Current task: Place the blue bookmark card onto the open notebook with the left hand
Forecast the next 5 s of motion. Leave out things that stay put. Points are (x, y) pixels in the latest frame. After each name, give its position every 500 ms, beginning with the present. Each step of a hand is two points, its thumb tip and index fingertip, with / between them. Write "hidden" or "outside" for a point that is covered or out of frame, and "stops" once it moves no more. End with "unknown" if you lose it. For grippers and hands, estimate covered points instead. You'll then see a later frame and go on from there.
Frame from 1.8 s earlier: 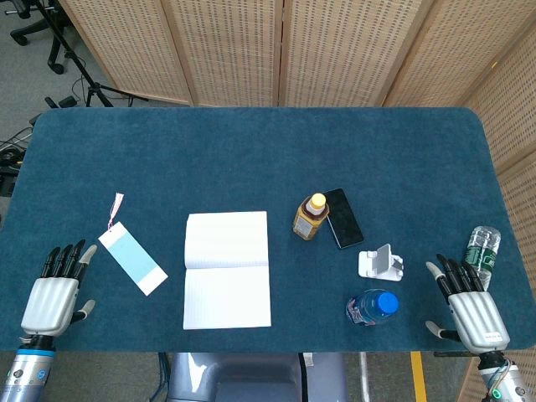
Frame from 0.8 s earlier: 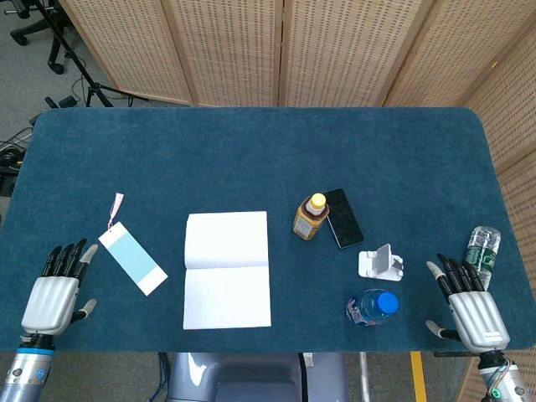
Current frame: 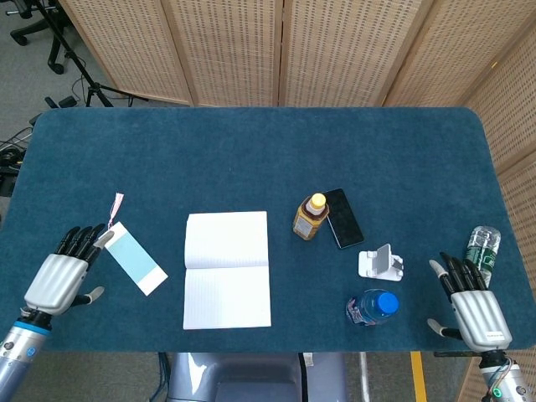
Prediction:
left robot hand: (102, 289)/(112, 234) (100, 290)/(118, 237) (95, 280)/(122, 235) (100, 272)/(132, 236) (110, 270)/(140, 240) (116, 269)/(144, 242) (119, 267)/(147, 243) (121, 266)/(145, 245) stops
right robot hand: (429, 321)/(431, 261) (437, 317)/(447, 258) (441, 314)/(453, 256) (440, 312)/(452, 254) stops

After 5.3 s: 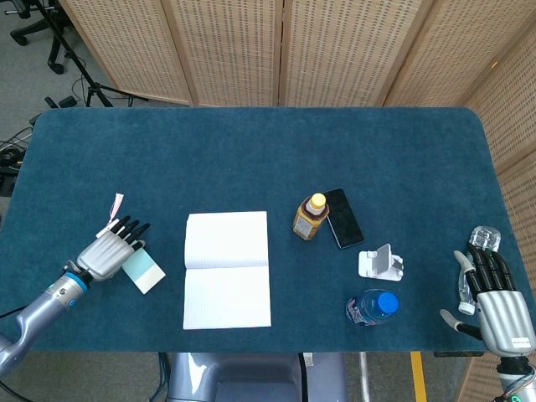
blue bookmark card with pink tassel: (131, 256) (132, 250) (147, 252) (159, 258) (172, 263) (180, 270) (185, 275) (194, 281) (206, 282) (214, 285) (214, 283)
left robot hand: (122, 261)/(144, 244) (124, 254)/(146, 235) (138, 257)/(160, 238) (151, 262)/(173, 241) (165, 267)/(185, 245) (176, 272)/(195, 251) (183, 277)/(201, 255) (192, 282)/(209, 260) (204, 282)/(219, 260) (211, 286)/(226, 262) (211, 284)/(226, 259)
right robot hand: (441, 311)/(456, 252) (441, 311)/(456, 252) (445, 312)/(461, 252) (449, 312)/(467, 252) (451, 312)/(470, 252) (454, 312)/(476, 252) (456, 311)/(479, 250) (457, 310)/(481, 250) (458, 309)/(484, 249) stops

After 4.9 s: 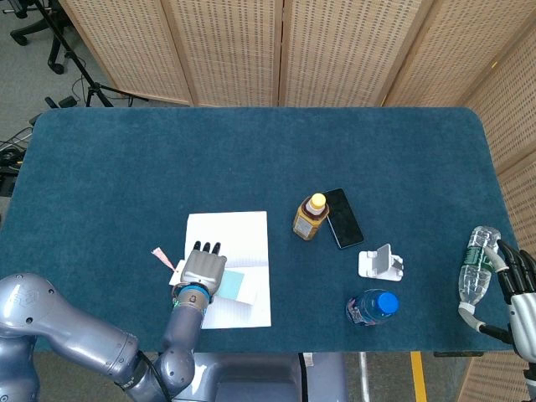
left robot hand: (210, 283)/(225, 259) (214, 286)/(229, 259) (218, 294)/(234, 256) (214, 296)/(228, 252) (198, 281)/(213, 228) (187, 290)/(203, 239) (191, 294)/(211, 257) (201, 301)/(225, 277) (207, 315)/(229, 293) (211, 318)/(232, 297) (222, 316)/(241, 295)

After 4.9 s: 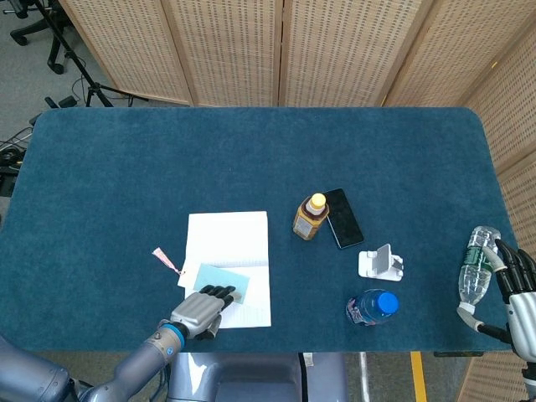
blue bookmark card with pink tassel: (220, 283) (228, 281) (232, 281) (233, 281) (233, 281) (233, 281) (233, 281) (233, 281) (231, 281) stops
left robot hand: (219, 317)/(240, 296) (230, 314)/(249, 294) (235, 313)/(254, 292) (226, 305)/(245, 282) (226, 300)/(247, 279) (234, 304)/(256, 283) (243, 312)/(266, 292) (244, 312)/(266, 293) (241, 311)/(262, 291) (242, 308)/(262, 287) (234, 292)/(255, 268)

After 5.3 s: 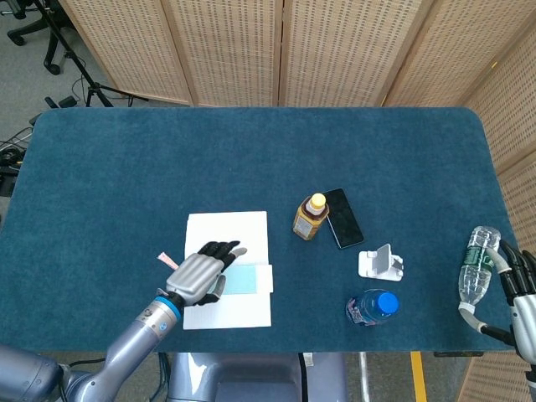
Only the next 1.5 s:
left robot hand: (224, 277)/(245, 250) (164, 267)/(178, 220) (109, 271)/(111, 221) (89, 277)/(85, 227)
right robot hand: (460, 309)/(487, 250) (456, 310)/(479, 250) (449, 312)/(467, 252) (445, 312)/(461, 252)

